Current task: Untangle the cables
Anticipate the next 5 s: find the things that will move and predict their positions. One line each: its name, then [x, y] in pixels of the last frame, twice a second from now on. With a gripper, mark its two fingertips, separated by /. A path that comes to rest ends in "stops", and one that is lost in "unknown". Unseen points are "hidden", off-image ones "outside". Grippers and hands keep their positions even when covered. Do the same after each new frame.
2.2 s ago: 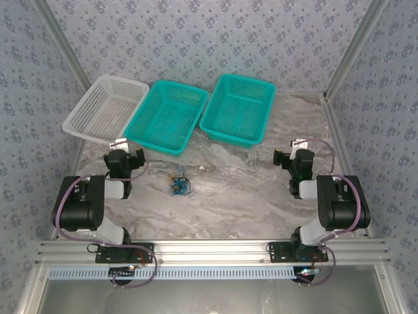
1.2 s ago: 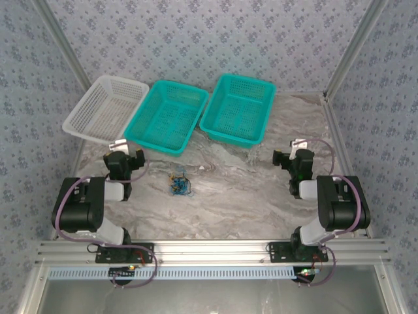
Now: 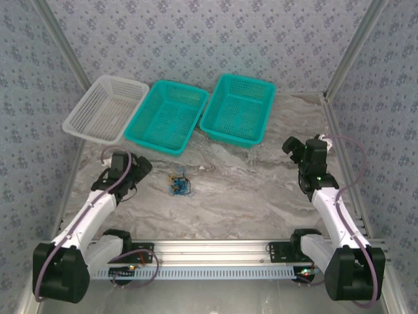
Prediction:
blue cable: [180, 184] [180, 184] [180, 184] [183, 184] [200, 182] [215, 178] [215, 178] stops
blue cable: [180, 185] [180, 185] [180, 185] [183, 185] [200, 183] [214, 179] [214, 179] stops
yellow cable: [177, 181] [177, 181] [177, 181] [180, 180] [197, 178] [212, 174] [213, 174] stops
black cable: [183, 184] [183, 184] [183, 184] [186, 183] [200, 180] [216, 177] [216, 177] stops
robot's left gripper: [128, 181]/[144, 165] [152, 187]/[171, 176] [170, 181]/[192, 176] [176, 180]/[182, 179] [201, 173]/[201, 173] [213, 171]/[213, 171] [213, 171]/[213, 171] stops
robot's right gripper: [292, 141]/[310, 156] [290, 147]/[308, 162] [281, 147]/[300, 160] [275, 145]/[294, 155] [273, 148]/[291, 160] [245, 164]/[259, 173] [227, 178]/[235, 182] [222, 186]/[227, 188] [228, 185]/[234, 188] [221, 188]/[226, 191] [223, 186]/[223, 186]

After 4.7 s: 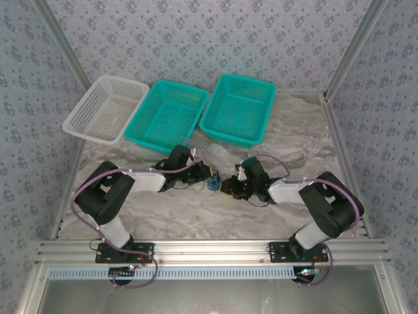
blue cable: [214, 181] [215, 180] [223, 175] [231, 171] [232, 167] [227, 171] [228, 172] [234, 168] [241, 164] [252, 161] [265, 160]
blue cable: [213, 182] [214, 181] [220, 177] [231, 174] [230, 169] [225, 180] [222, 188] [221, 190] [218, 190] [211, 190] [206, 186]
yellow cable: [211, 177] [212, 177] [218, 177] [228, 174] [227, 169] [222, 179] [219, 186] [217, 190] [213, 191] [208, 189] [206, 186]
black cable: [214, 180] [215, 180] [222, 179] [233, 174] [230, 168] [227, 178] [225, 187] [224, 190] [220, 190] [213, 189] [207, 184]
robot's left gripper: [211, 174]/[212, 173] [205, 175]/[213, 172] [194, 156]/[211, 165] [217, 153]/[227, 171] [227, 153]/[232, 165] [230, 165]/[232, 167] [225, 174]/[227, 175] [222, 176]/[224, 178] [216, 178]/[218, 179] [209, 179]/[209, 179] [196, 175]/[196, 175]
robot's right gripper: [220, 189]/[223, 191] [224, 178]/[225, 178] [231, 168]/[232, 168] [230, 158]/[231, 158] [226, 152]/[226, 152] [230, 151]/[230, 151] [240, 142]/[241, 142] [260, 136]/[260, 136] [279, 135]/[279, 135] [304, 138]/[304, 138] [329, 148]/[329, 149]

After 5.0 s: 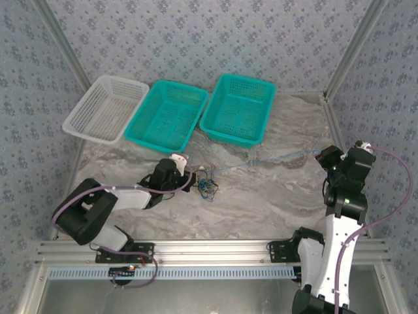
blue cable: [265, 160] [255, 150] [244, 152] [240, 152] [234, 152] [228, 150] [224, 148] [182, 135] [144, 123] [119, 115] [106, 113]
blue cable: [206, 186] [221, 167] [220, 169] [220, 169] [220, 169] [219, 170] [219, 171] [232, 178] [244, 184] [252, 184] [252, 184]
yellow cable: [206, 186] [225, 173] [225, 174] [224, 174] [223, 173] [221, 173] [221, 173] [235, 179] [247, 183] [257, 185] [257, 185]
black cable: [207, 184] [225, 168] [224, 169] [224, 169] [223, 169] [222, 170] [222, 171] [235, 177] [248, 182] [257, 183] [257, 183]
robot's left gripper: [195, 174]/[195, 174] [192, 164]/[206, 171] [228, 145]/[241, 161] [235, 142]/[237, 146] [231, 139]/[231, 139] [224, 133]/[224, 133] [222, 131]/[222, 131] [191, 114]/[191, 114] [142, 106]/[142, 106] [127, 101]/[127, 101] [106, 86]/[106, 86]
robot's right gripper: [329, 149]/[329, 149] [294, 133]/[294, 134] [257, 137]/[257, 136] [259, 136]/[259, 136] [251, 145]/[260, 146] [222, 161]/[241, 162] [220, 158]/[234, 161] [224, 164]/[233, 165] [253, 172]/[261, 172] [239, 161]/[263, 162] [239, 155]/[263, 158]

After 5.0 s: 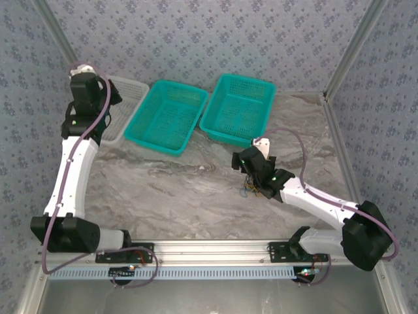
blue cable: [252, 184] [252, 184] [252, 184] [252, 184] [252, 184] [252, 184] [252, 184] [252, 184] [252, 184] [251, 183] [239, 176]
yellow cable: [257, 185] [257, 185] [257, 185] [257, 185] [257, 185] [257, 185] [257, 185] [257, 185] [257, 185] [256, 184] [240, 179]
black cable: [257, 183] [257, 183] [257, 183] [257, 183] [257, 183] [257, 183] [257, 183] [257, 183] [257, 183] [257, 182] [243, 175]
robot's left gripper: [106, 86]/[106, 86] [95, 79]/[95, 79] [90, 97]/[107, 92] [100, 111]/[121, 101] [136, 127]/[153, 116] [169, 141]/[188, 136] [172, 142]/[190, 139] [173, 142]/[192, 140] [177, 145]/[195, 143] stops
robot's right gripper: [239, 155]/[263, 158] [238, 155]/[262, 159] [238, 156]/[261, 160] [244, 154]/[266, 160] [258, 159]/[278, 169] [260, 166]/[278, 176] [254, 168]/[269, 173] [257, 171]/[264, 173] [257, 176]/[263, 177] [260, 177]/[261, 177] [248, 170]/[248, 170]

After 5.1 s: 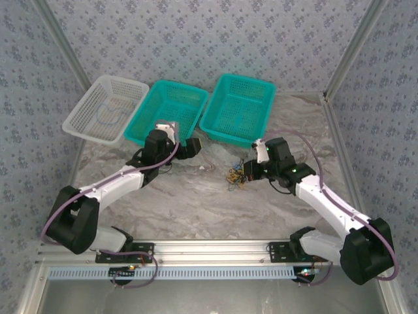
blue cable: [236, 175] [219, 170] [215, 162] [215, 162] [216, 166] [217, 173] [215, 178] [213, 181] stops
yellow cable: [236, 178] [218, 173] [214, 167] [215, 167] [214, 170] [211, 176] [207, 180] stops
black cable: [239, 173] [221, 169] [217, 163] [217, 163] [217, 165] [216, 169] [214, 174] [213, 177] stops
robot's left gripper: [180, 144]/[198, 142] [194, 149]/[211, 156] [211, 157]/[224, 171] [220, 156]/[231, 172] [224, 157]/[230, 164] [221, 165]/[225, 169] [214, 173]/[217, 176] stops
robot's right gripper: [243, 168]/[244, 168] [226, 164]/[227, 164] [220, 156]/[220, 156] [218, 154]/[218, 154] [218, 152]/[219, 153] [224, 152]/[224, 152] [234, 168]/[235, 168] [229, 161]/[236, 166] [218, 167]/[224, 173] [218, 167]/[222, 172] [218, 168]/[219, 169]

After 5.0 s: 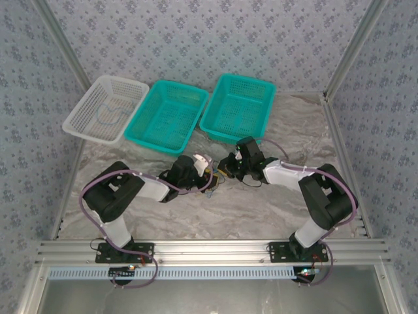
blue cable: [213, 181] [217, 178] [222, 176] [225, 180] [225, 181] [226, 182] [228, 181] [224, 180] [221, 179] [220, 178] [219, 176]
yellow cable: [205, 183] [212, 181] [219, 181] [221, 186] [221, 186] [223, 187] [225, 187] [222, 183] [223, 180] [229, 178] [235, 175]
black cable: [214, 178] [217, 175] [220, 175] [223, 182] [223, 181] [225, 178] [227, 173] [234, 168] [242, 165] [252, 166] [262, 167]
robot's left gripper: [215, 175]/[218, 177] [210, 171]/[221, 179] [194, 155]/[209, 157] [201, 165]/[216, 164] [214, 171]/[228, 172] [216, 175]/[228, 176] [217, 174]/[226, 175] [222, 177]/[222, 177] [205, 176]/[205, 176] [197, 175]/[198, 175] [195, 175]/[196, 175]
robot's right gripper: [218, 168]/[219, 169] [218, 163]/[218, 164] [223, 166]/[223, 166] [231, 178]/[231, 178] [230, 173]/[231, 173] [232, 170]/[232, 170] [236, 159]/[237, 159] [245, 149]/[246, 150] [272, 145]/[272, 145] [296, 147]/[296, 147] [333, 142]/[334, 142]

